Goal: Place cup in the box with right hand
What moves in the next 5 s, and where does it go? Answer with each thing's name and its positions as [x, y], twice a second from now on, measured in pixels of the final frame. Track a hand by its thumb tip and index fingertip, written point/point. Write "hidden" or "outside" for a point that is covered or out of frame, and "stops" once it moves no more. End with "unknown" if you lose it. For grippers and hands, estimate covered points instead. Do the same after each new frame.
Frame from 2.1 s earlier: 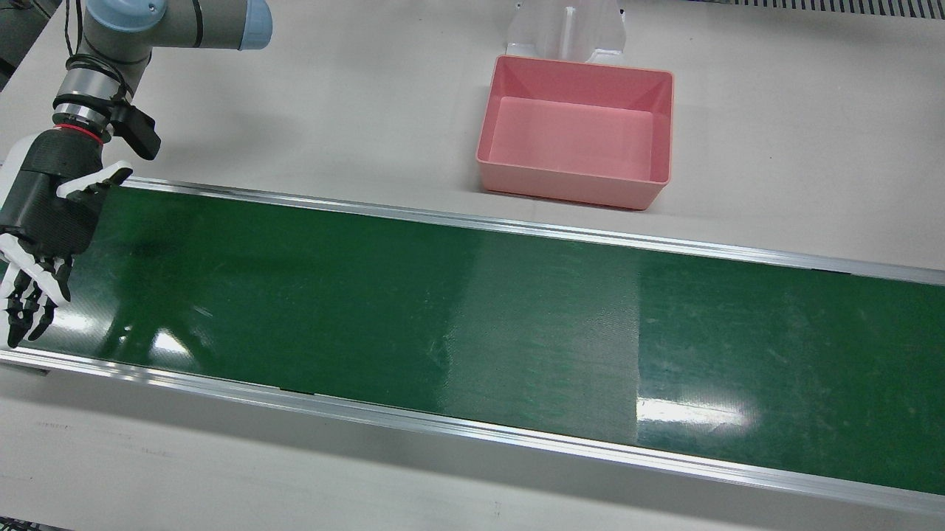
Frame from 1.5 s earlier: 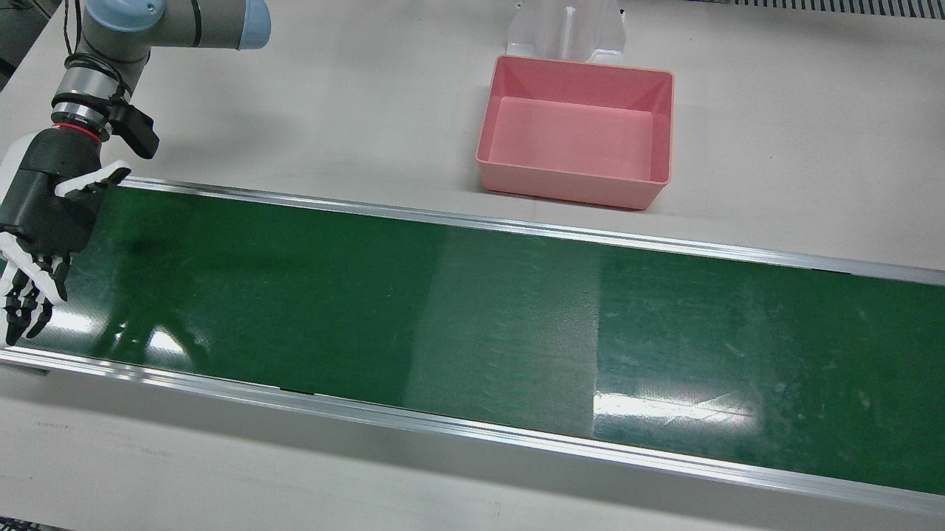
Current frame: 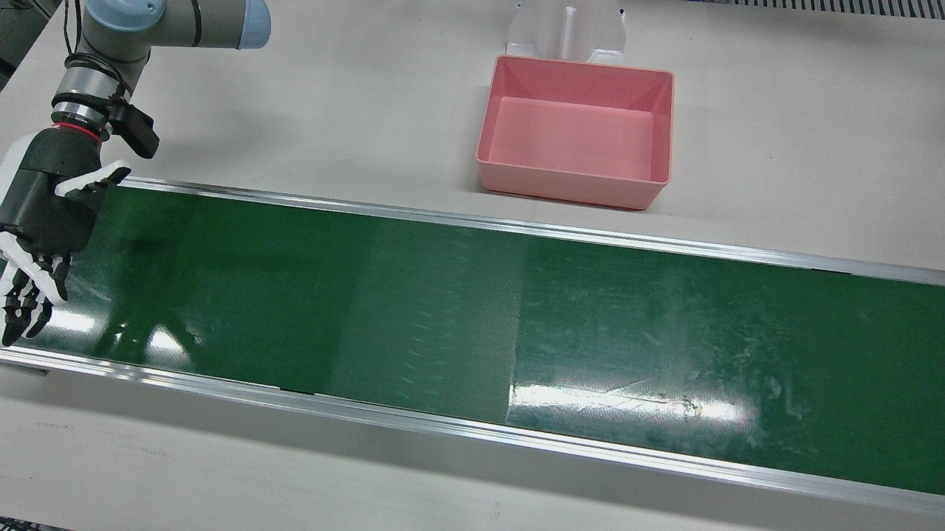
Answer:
light blue plastic cup: hidden hidden hidden hidden hidden hidden hidden hidden [912, 421] [883, 416] [854, 411]
five-fingered robot hand: [128, 168]/[64, 302] [141, 167]/[79, 304] [169, 169]/[123, 299] [200, 173]/[171, 294] [258, 188]/[225, 304] [317, 203]/[279, 314] [281, 199]/[240, 309] [243, 194]/[198, 305] [212, 191]/[166, 301] stops

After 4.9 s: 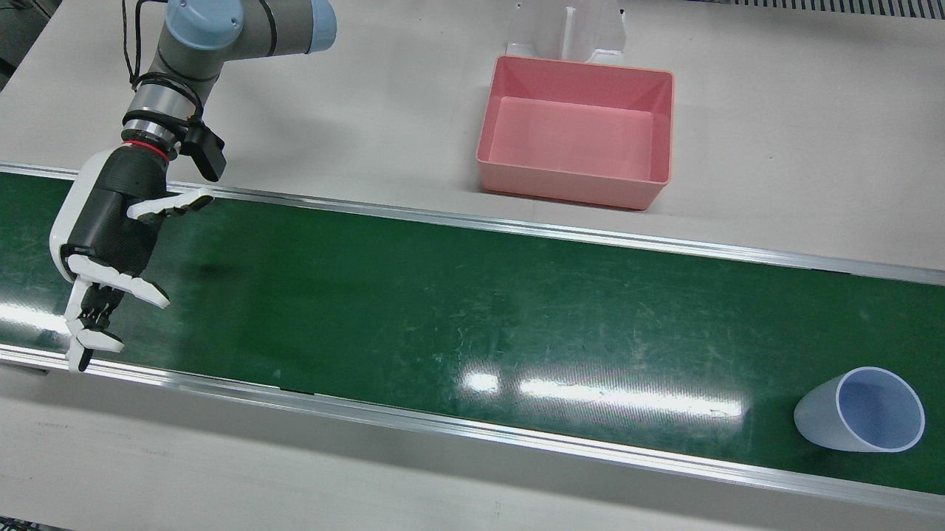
light blue plastic cup: [859, 412] [826, 406] [793, 401] [759, 395] [724, 390] [688, 385] [658, 380] [630, 376] [593, 370] [551, 364] [510, 357]
five-fingered robot hand: [211, 195]/[167, 304] [207, 197]/[144, 316] [202, 200]/[120, 329] [198, 202]/[98, 341] [193, 211]/[113, 339] [189, 220]/[128, 337] [190, 233]/[131, 350] [193, 248]/[131, 369] [206, 254]/[148, 373] [224, 256]/[173, 370] [241, 258]/[198, 368]

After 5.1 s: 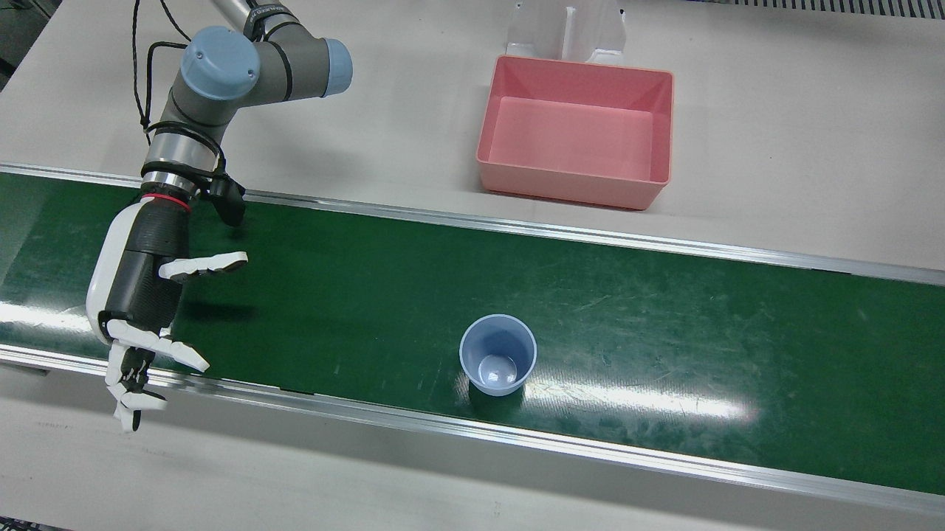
light blue plastic cup: [498, 355] [466, 350] [434, 345] [403, 340] [373, 336] [343, 332] [314, 328] [283, 323] [251, 319] [243, 315] [235, 312]
five-fingered robot hand: [247, 258]/[205, 367] [256, 261]/[211, 373] [265, 264]/[217, 379] [274, 266]/[225, 382] [283, 266]/[235, 381] [292, 267]/[245, 381] [297, 267]/[250, 380] [298, 267]/[253, 379] [297, 267]/[253, 378] [292, 275]/[245, 373] [286, 282]/[237, 369]

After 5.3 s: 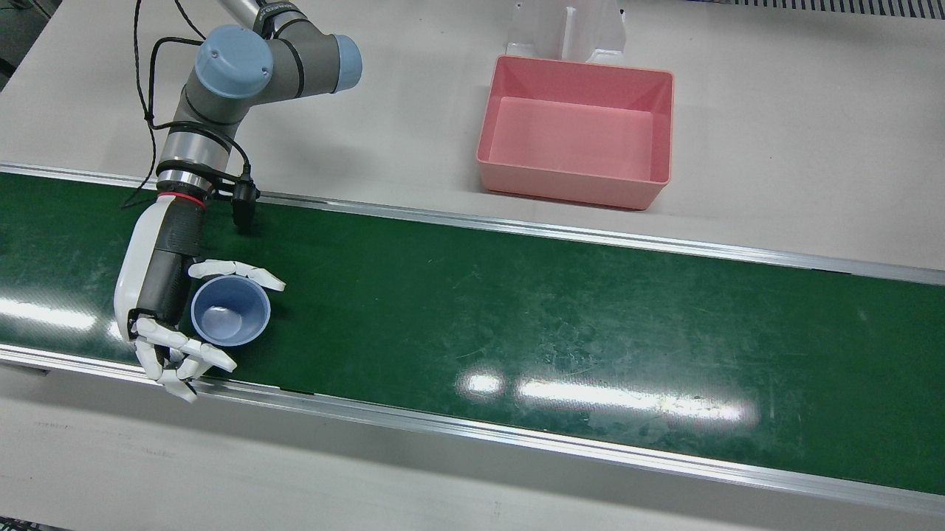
light blue plastic cup: [230, 310] [258, 231] [308, 153] [468, 82] [508, 66] [549, 50] [565, 45] [559, 50] [553, 55] [551, 63] [537, 88]
five-fingered robot hand: [283, 286]/[233, 367] [313, 197]/[271, 288] [360, 108]/[334, 209] [496, 23]/[516, 129] [530, 15]/[553, 106] [564, 7]/[589, 83] [574, 2]/[602, 75] [562, 1]/[593, 79] [552, 2]/[585, 85] [552, 9]/[582, 93] [545, 6]/[583, 80]

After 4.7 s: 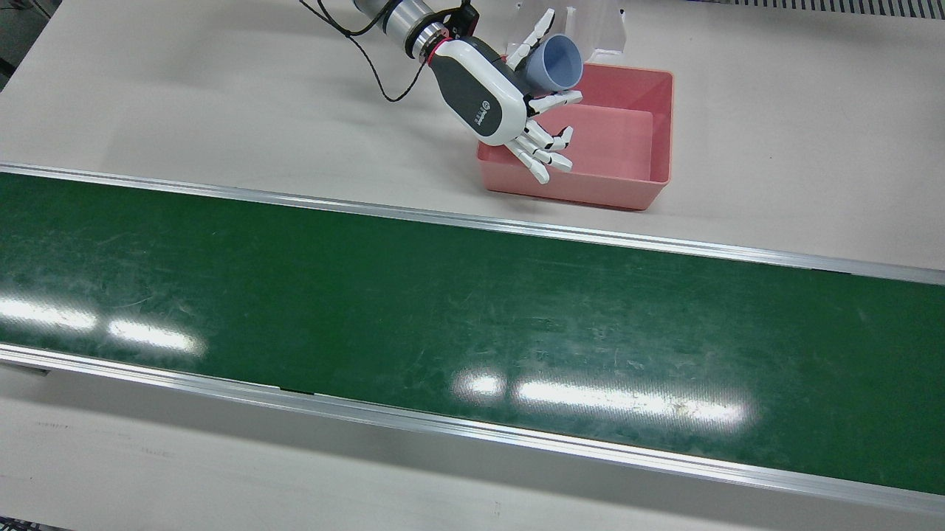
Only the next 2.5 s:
light blue plastic cup: [551, 66] [529, 101] [523, 113] [522, 111] [519, 109] [515, 108]
five-fingered robot hand: [552, 12]/[580, 96] [541, 3]/[585, 71] [505, 0]/[558, 60] [412, 16]/[454, 86] [275, 49]/[288, 145] [138, 82]/[123, 203]

